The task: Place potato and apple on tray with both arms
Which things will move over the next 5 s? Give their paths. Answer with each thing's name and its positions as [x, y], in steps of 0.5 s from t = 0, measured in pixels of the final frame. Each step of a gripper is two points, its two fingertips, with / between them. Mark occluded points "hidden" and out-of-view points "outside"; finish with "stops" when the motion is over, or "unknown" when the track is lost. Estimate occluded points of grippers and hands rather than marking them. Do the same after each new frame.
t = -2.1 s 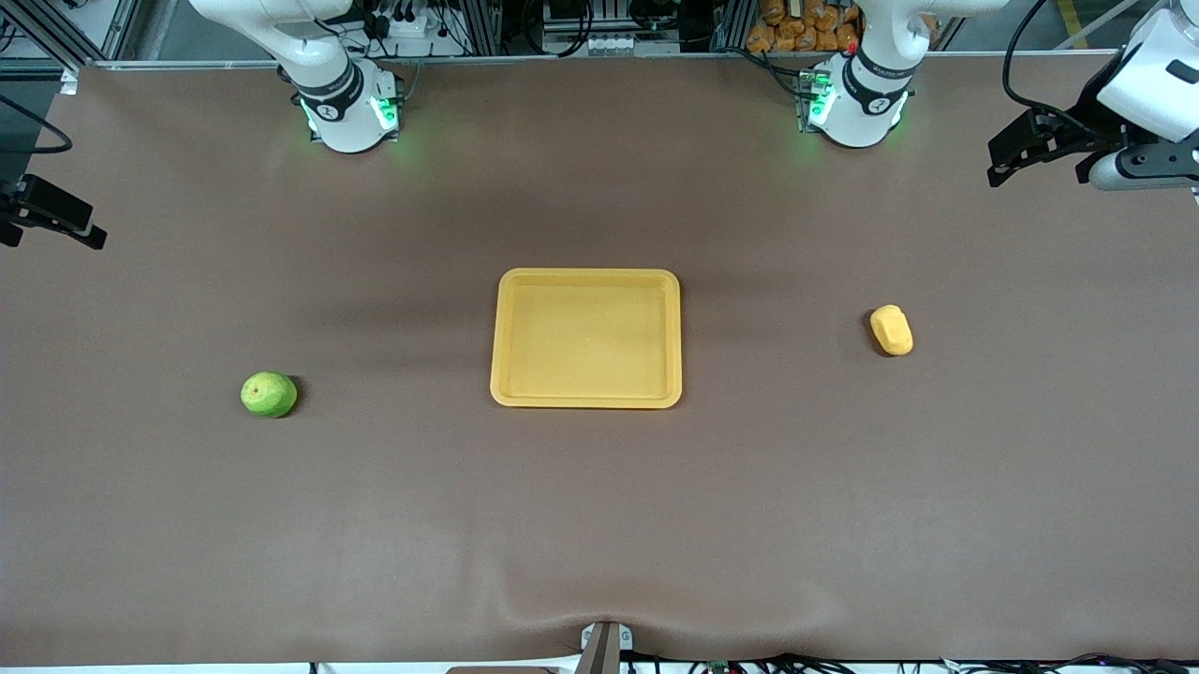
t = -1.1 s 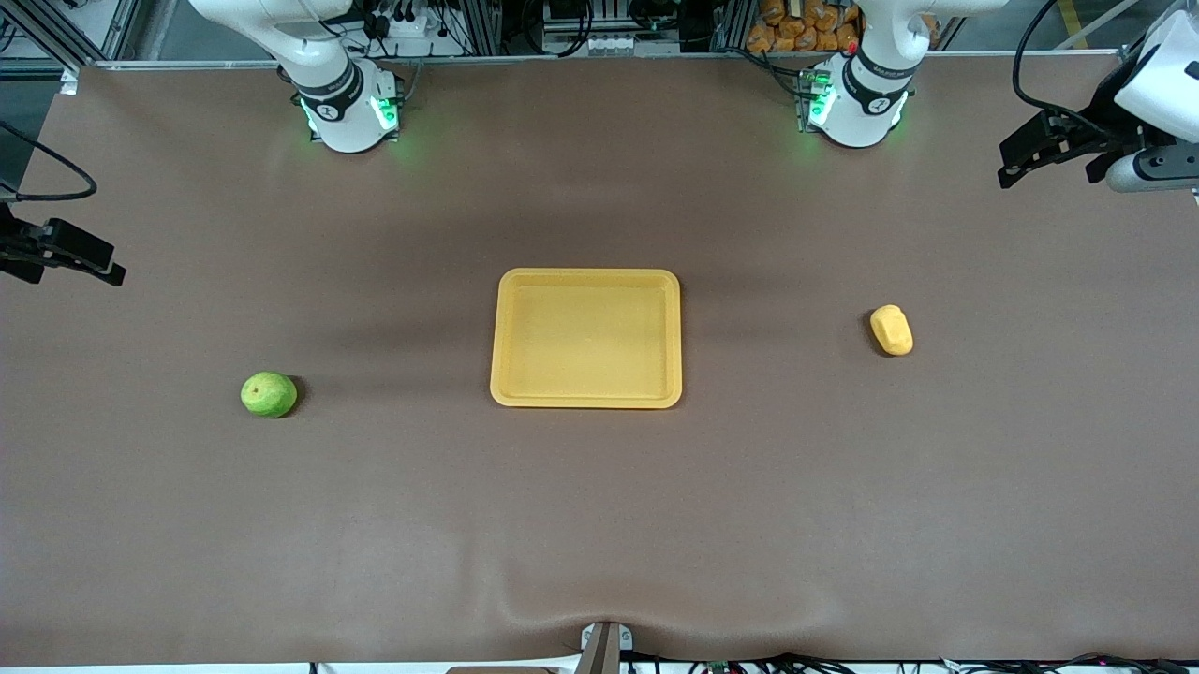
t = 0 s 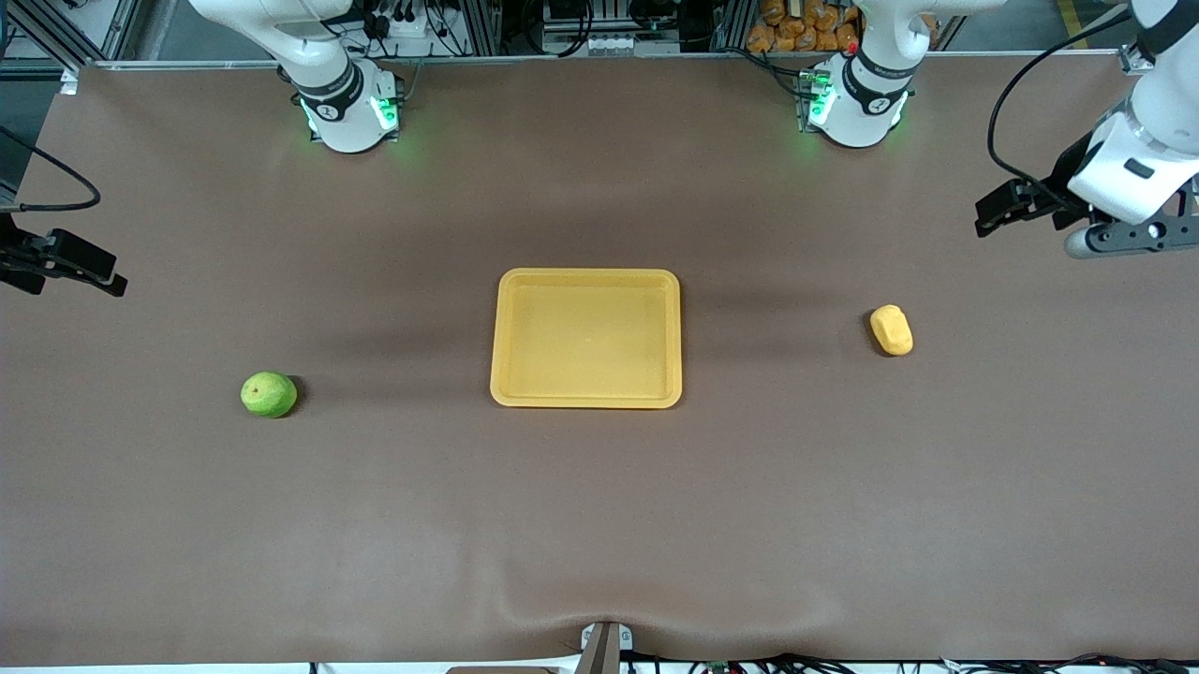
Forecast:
robot's left gripper: [986, 237]/[1060, 228] [925, 278]/[985, 261] [893, 287]/[948, 263] [895, 311]/[944, 287] [894, 334]/[937, 311] [881, 339]/[922, 317] [881, 338]/[922, 316] [878, 336]/[917, 316] [882, 336]/[910, 321] [885, 339]/[907, 327] [875, 345]/[899, 334]
robot's right gripper: [45, 287]/[121, 289] [46, 289]/[121, 291] [91, 311]/[156, 309] [106, 322]/[169, 321] [123, 329]/[185, 328] [125, 329]/[187, 328] [134, 332]/[196, 330] [150, 339]/[211, 337] [150, 340]/[211, 338] [164, 345]/[223, 344] [264, 388]/[320, 383]

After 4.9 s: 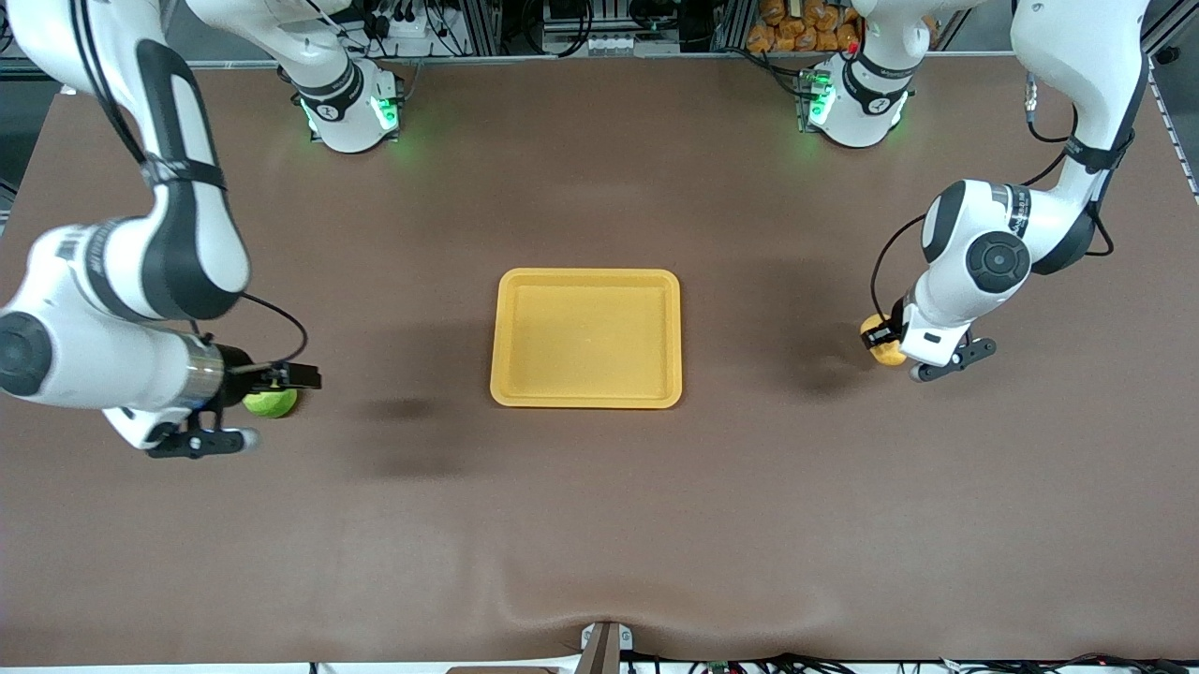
green apple: [268, 393] [268, 393] [268, 393] [268, 393] [268, 393] [268, 393] [278, 400] [296, 412] [352, 394] [425, 362] [493, 333]
yellow potato: [884, 339] [869, 339] [825, 343] hidden hidden hidden hidden [654, 318] stops
robot's left gripper: [877, 344]/[901, 333] [860, 344]/[887, 335] [812, 345]/[842, 340] [754, 338]/[785, 336] [717, 335]/[746, 334] [660, 315]/[687, 312] [643, 317]/[668, 310] [643, 318]/[668, 311] [643, 319]/[667, 312] [632, 322]/[660, 315] [628, 334]/[676, 322]
robot's right gripper: [258, 385]/[314, 381] [247, 400]/[307, 394] [228, 404]/[284, 394] [208, 398]/[261, 381] [226, 397]/[277, 381] [232, 399]/[283, 383] [238, 401]/[279, 389] [243, 420]/[286, 405] [339, 404]/[379, 391] [435, 348]/[476, 343] [466, 328]/[507, 325]

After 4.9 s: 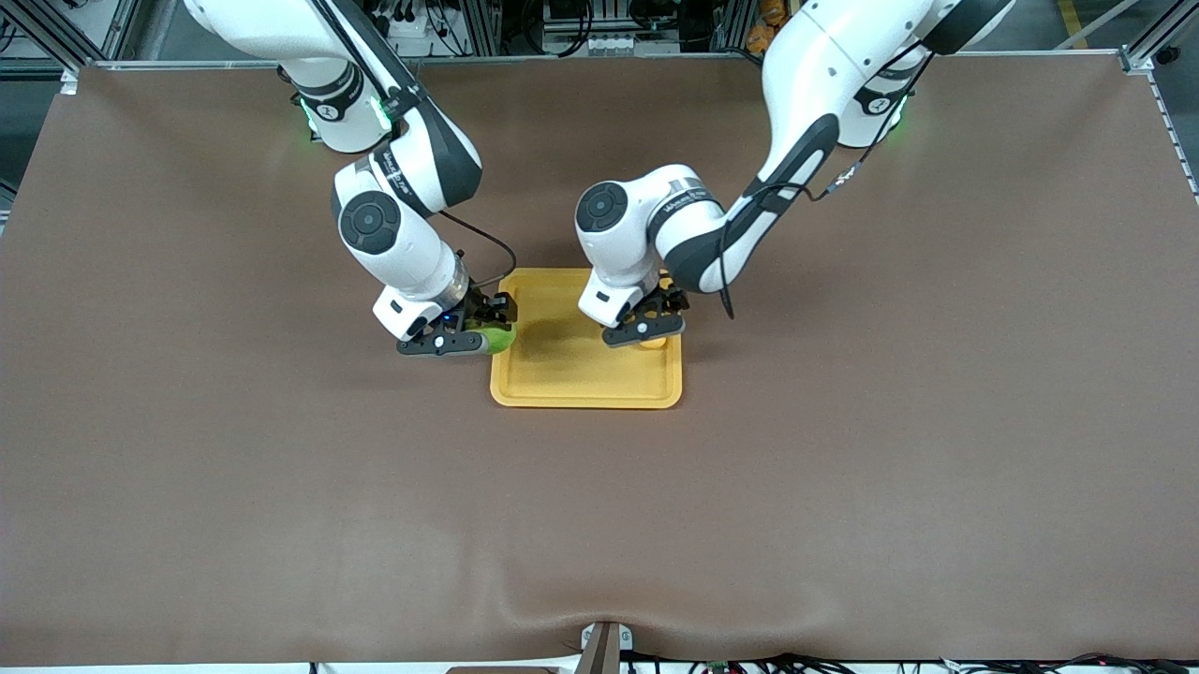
green apple: [491, 333] [507, 330] [518, 333] stops
robot's left gripper: [626, 331]/[674, 319] [673, 334]/[730, 323] [768, 324]/[835, 315] [870, 318]/[946, 313] [919, 306]/[1001, 298] [950, 282]/[1031, 270] [973, 253]/[1055, 238] [994, 229]/[1081, 218] [992, 199]/[1078, 190] [994, 191]/[1079, 184] [1008, 192]/[1092, 187]
robot's right gripper: [465, 329]/[506, 325] [481, 324]/[522, 321] [491, 328]/[531, 327] [503, 332]/[542, 329] [502, 332]/[541, 331] [497, 331]/[544, 328] [494, 334]/[542, 332] [405, 356]/[456, 361] [233, 328]/[290, 329] [114, 266]/[183, 269] [63, 237]/[138, 242]

